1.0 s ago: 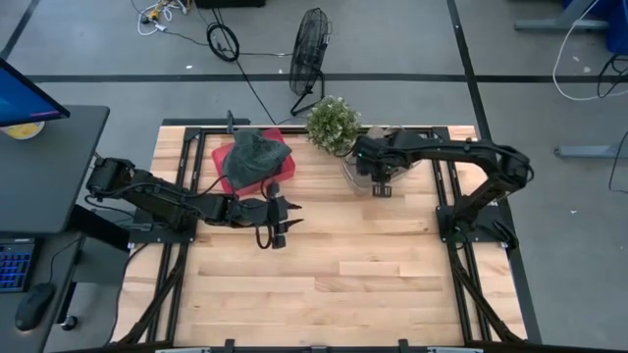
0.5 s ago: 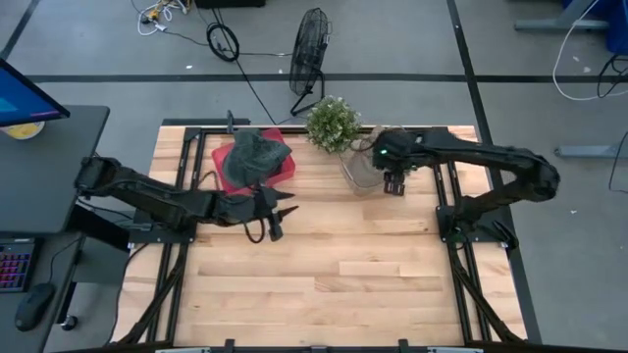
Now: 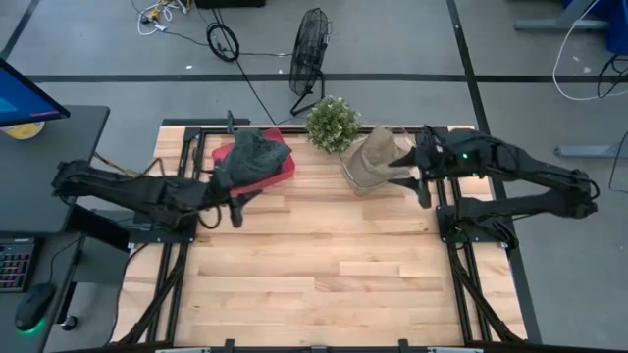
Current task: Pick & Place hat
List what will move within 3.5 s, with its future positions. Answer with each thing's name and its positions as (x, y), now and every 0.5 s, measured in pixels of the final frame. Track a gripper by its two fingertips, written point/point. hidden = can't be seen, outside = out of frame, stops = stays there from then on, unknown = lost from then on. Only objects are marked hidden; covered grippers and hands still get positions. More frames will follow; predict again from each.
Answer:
robot's left gripper: (260, 180)/(264, 190) (245, 178)/(249, 188) (233, 177)/(236, 187) (247, 203)/(248, 214) (247, 204)/(247, 215) stops
robot's right gripper: (387, 180)/(388, 165) (384, 193)/(383, 180) (391, 200)/(389, 186) (391, 204)/(389, 191) stops

